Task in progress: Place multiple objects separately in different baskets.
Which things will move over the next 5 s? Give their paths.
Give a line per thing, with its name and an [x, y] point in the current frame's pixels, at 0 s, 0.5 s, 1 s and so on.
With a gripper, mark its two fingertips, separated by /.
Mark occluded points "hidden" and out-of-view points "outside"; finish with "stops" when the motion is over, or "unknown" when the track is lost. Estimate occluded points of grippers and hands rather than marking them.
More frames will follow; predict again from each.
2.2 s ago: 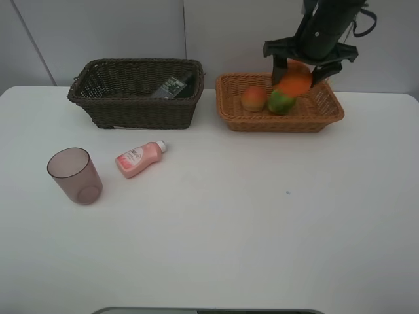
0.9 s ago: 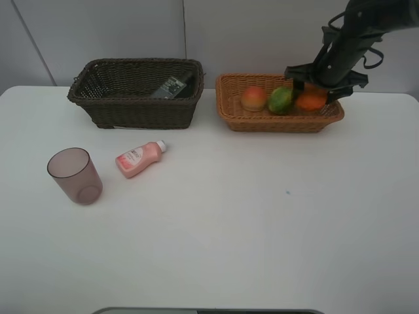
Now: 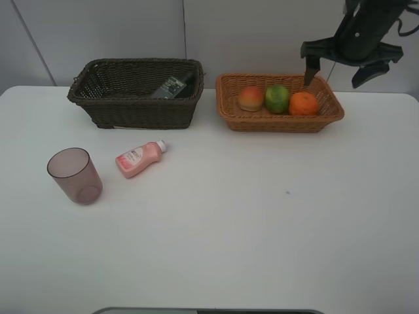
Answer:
right gripper: [306, 86]/[355, 87] [326, 70]/[388, 67] outside outside outside outside outside outside outside outside outside

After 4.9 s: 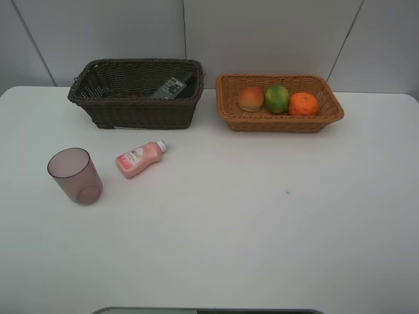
translucent pink cup: [75, 175] [75, 175] [75, 175] [75, 175] [75, 175] [75, 175] [79, 175] [80, 172] [79, 167] [76, 168] [69, 142]
left gripper: outside outside [46, 143]/[3, 136] [66, 160]/[19, 154] [79, 170]/[36, 164] [81, 171]/[43, 168] [83, 171]/[46, 171] [75, 170]/[58, 169] [69, 166]/[62, 167] [67, 168]/[59, 168] [58, 139]/[50, 140]

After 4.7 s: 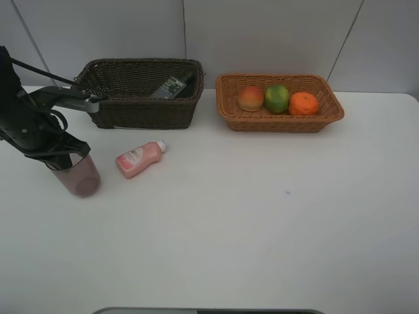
translucent pink cup: [74, 169] [66, 121] [85, 94] [103, 69] [118, 82] [122, 87] [130, 82] [133, 81] stops
left gripper: [65, 169]/[58, 169] [53, 117]/[45, 117] [72, 91]/[65, 91] [92, 67]/[85, 67] [107, 79]/[101, 78] [110, 86]/[101, 85] [120, 80]/[88, 79] [127, 79]/[89, 75] [134, 100]/[98, 92] [140, 148]/[119, 134] [146, 170]/[131, 151]

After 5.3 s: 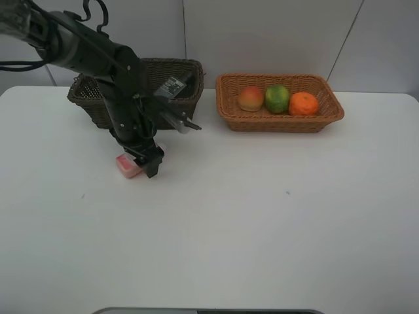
pink bottle with white cap: [139, 159] [141, 160] [141, 162] [141, 162] [146, 122] [151, 82] [170, 62] [171, 74] [172, 79] [173, 84] [174, 90]
left gripper: [151, 177]/[134, 154] [149, 176]/[136, 157] [148, 175]/[137, 160] [148, 175]/[137, 160] [155, 132]/[137, 119] [164, 87]/[138, 76] [184, 63]/[156, 58] [183, 72]/[158, 68] [185, 76]/[157, 71] [186, 80]/[156, 75] [187, 84]/[155, 78]

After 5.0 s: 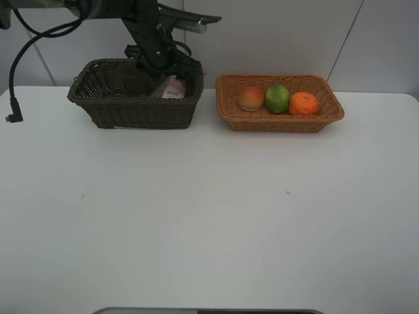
left gripper: [187, 84]/[155, 78] [150, 50]/[110, 46] [113, 17]/[65, 14] [43, 11]/[20, 8] outside outside outside outside outside outside outside

